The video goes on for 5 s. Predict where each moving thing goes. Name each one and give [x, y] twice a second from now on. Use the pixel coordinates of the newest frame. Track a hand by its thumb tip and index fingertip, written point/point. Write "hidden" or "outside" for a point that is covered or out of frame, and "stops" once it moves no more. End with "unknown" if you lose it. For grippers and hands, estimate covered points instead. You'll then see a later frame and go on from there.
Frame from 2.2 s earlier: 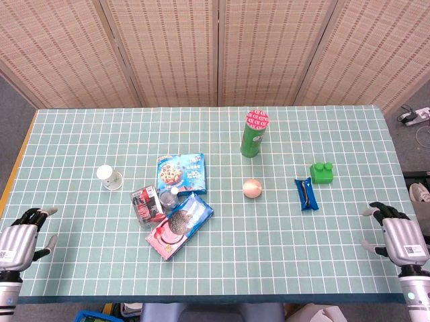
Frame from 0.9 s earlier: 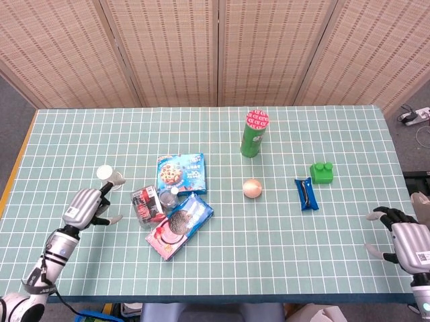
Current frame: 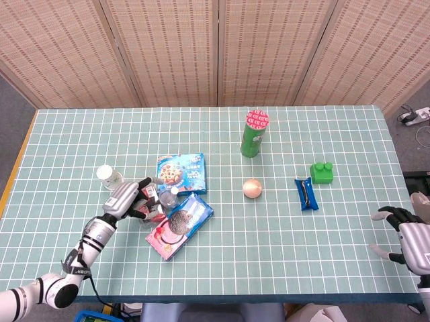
clear test tube with white cap: [171, 197] [171, 197] [171, 197] [171, 197] [171, 197] [171, 197] [171, 196] [172, 197] [159, 194] [128, 187] [109, 186]
left robot hand: [158, 213]/[163, 182] [169, 208]/[173, 182] [172, 204]/[174, 185] [174, 203]/[175, 186] [174, 202]/[175, 187] [175, 202]/[175, 186] [175, 200]/[175, 186] [176, 201]/[176, 187] [162, 198]/[161, 186] [132, 193]/[130, 182] [113, 188]/[111, 180]

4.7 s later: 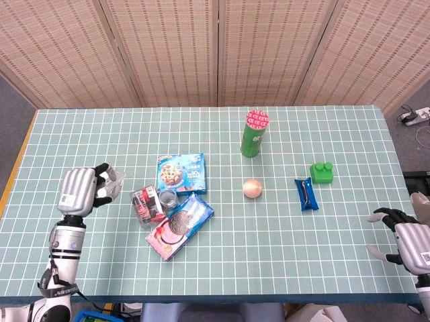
clear test tube with white cap: [112, 184] [107, 188] [99, 184] [98, 184] [106, 186] [93, 181] [104, 188] [104, 188] [110, 189] [134, 195] [152, 194]
left robot hand: [117, 190]/[115, 179] [111, 187]/[109, 181] [105, 183]/[102, 178] [104, 182]/[101, 178] [110, 183]/[107, 179] [100, 179]/[97, 175] [108, 185]/[105, 181] [107, 185]/[104, 181] [116, 187]/[112, 183] [140, 195]/[137, 190] [156, 192]/[154, 187]

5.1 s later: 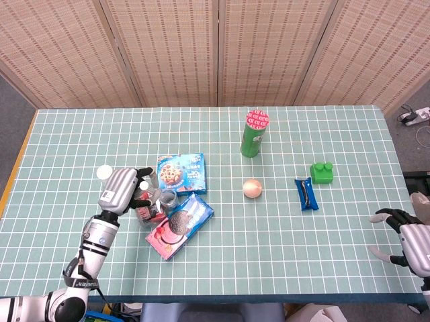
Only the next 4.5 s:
clear test tube with white cap: [155, 194] [154, 193] [157, 194] [159, 194] [159, 195] [158, 198] [160, 199] stops
left robot hand: [159, 191]/[157, 187] [157, 189]/[155, 185] [161, 192]/[158, 187] [164, 192]/[161, 188] [163, 193]/[161, 188] [164, 199]/[163, 188] [156, 207]/[156, 185] [130, 213]/[129, 186] [80, 225]/[76, 197] [58, 241]/[56, 213]
right robot hand: [369, 247]/[370, 221] [370, 246]/[370, 220] [370, 246]/[370, 220] [370, 246]/[371, 220] [371, 246]/[372, 219] [371, 246]/[372, 219] [371, 246]/[371, 219] [368, 246]/[369, 220] [365, 247]/[365, 222] [361, 248]/[360, 222]

